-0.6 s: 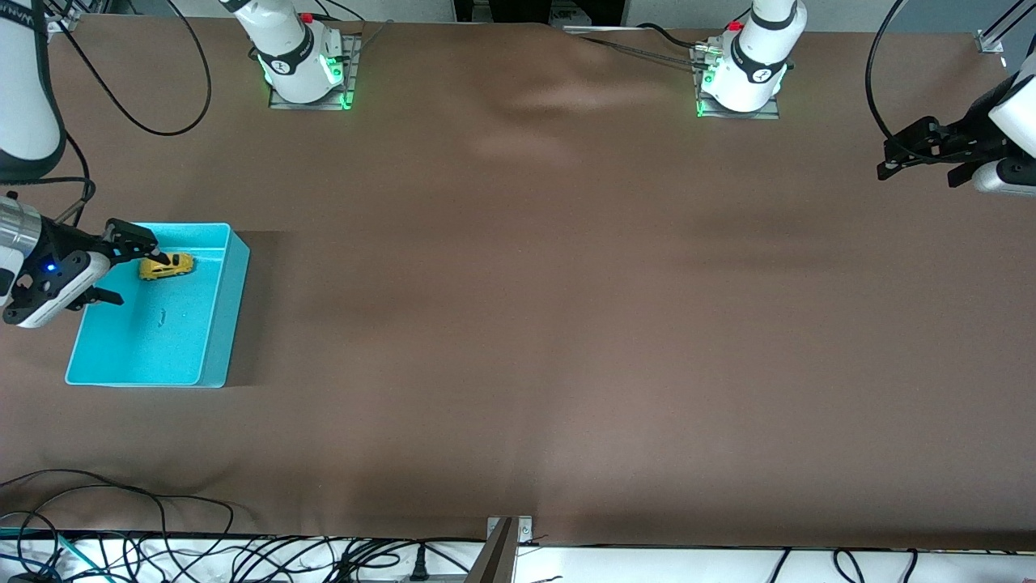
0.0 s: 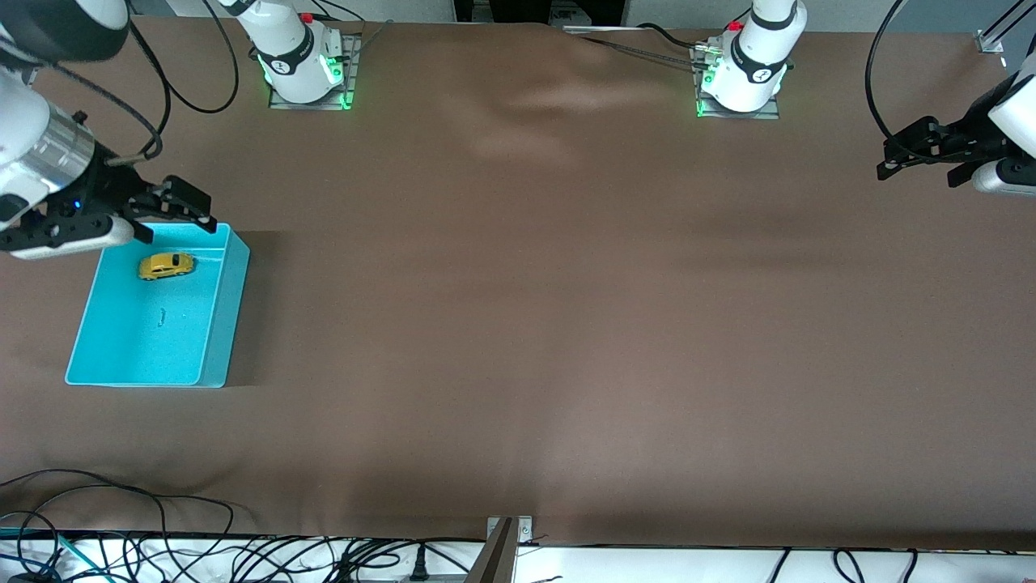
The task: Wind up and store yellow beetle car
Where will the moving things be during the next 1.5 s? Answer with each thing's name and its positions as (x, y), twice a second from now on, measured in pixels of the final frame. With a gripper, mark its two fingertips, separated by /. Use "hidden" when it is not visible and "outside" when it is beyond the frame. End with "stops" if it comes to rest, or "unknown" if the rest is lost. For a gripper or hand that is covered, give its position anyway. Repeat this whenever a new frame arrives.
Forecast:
robot's right gripper: (153, 235)/(211, 226) (125, 205)/(188, 201) (142, 226)/(202, 224) (134, 210)/(196, 208)

